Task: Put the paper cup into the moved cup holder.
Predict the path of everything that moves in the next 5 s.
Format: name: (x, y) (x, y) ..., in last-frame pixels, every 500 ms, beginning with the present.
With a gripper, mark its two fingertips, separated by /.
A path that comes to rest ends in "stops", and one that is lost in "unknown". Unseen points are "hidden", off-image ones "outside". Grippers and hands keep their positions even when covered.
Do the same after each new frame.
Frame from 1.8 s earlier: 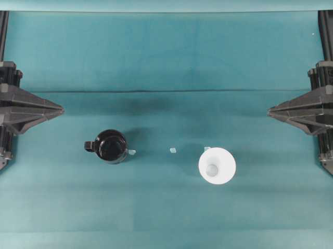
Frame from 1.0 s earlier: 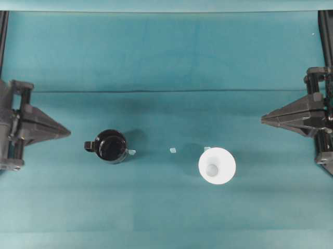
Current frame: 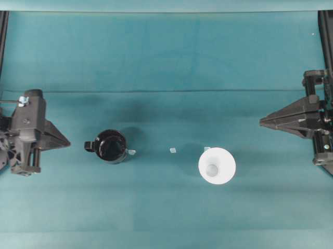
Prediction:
black cup holder with handle: (109, 147) (109, 147) (109, 147) (109, 147) (109, 147) (109, 147) (109, 147) (109, 146) (130, 142) (157, 139) (169, 143)
robot's left gripper: (69, 143)/(69, 144) (71, 133)/(71, 159) (67, 130)/(67, 163) (80, 131)/(79, 164) (89, 133)/(88, 165) (91, 130)/(90, 162) (95, 127)/(95, 158) (95, 143)/(95, 150) (108, 142)/(107, 149) (147, 134)/(146, 142) (155, 138)/(155, 145)

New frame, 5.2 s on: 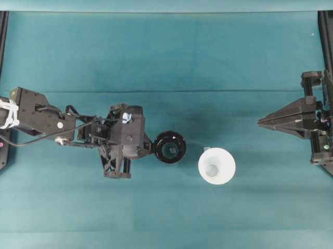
robot's left gripper: (154, 145)/(153, 152) (155, 144)/(154, 151) (157, 144)/(156, 151) (157, 134)/(156, 155) (158, 130)/(156, 159) (143, 125)/(141, 156) (122, 119)/(120, 152) (115, 118)/(112, 151) stops
robot's right gripper: (263, 123)/(263, 122) (263, 123)/(263, 122) (263, 123)/(263, 122) (263, 123)/(263, 122) (263, 123)/(263, 122) (263, 126)/(263, 125) (253, 128)/(253, 128) (231, 138)/(232, 133) (226, 167)/(235, 134) (217, 171)/(230, 142) (217, 166)/(229, 139)

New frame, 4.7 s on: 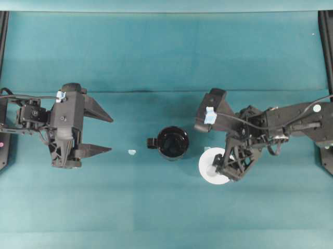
white paper cup: (217, 165) (218, 165) (218, 162) (218, 150) (190, 132) (184, 135) (178, 138) (172, 141) stops
robot's right gripper: (215, 168)/(228, 140) (219, 160)/(226, 144) (222, 153)/(223, 152) (221, 136)/(221, 136) (195, 119)/(196, 119) (184, 117)/(184, 116) (179, 120)/(179, 120) (177, 128)/(177, 128) (177, 128)/(177, 128) (176, 130)/(178, 126) (170, 142)/(187, 116)

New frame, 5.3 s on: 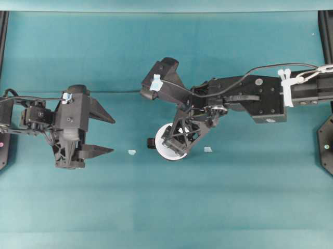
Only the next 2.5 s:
robot's right gripper: (170, 142)/(187, 117) (175, 141)/(191, 114) (183, 145)/(197, 117) (189, 141)/(201, 111) (191, 144)/(199, 111) (192, 145)/(198, 112)

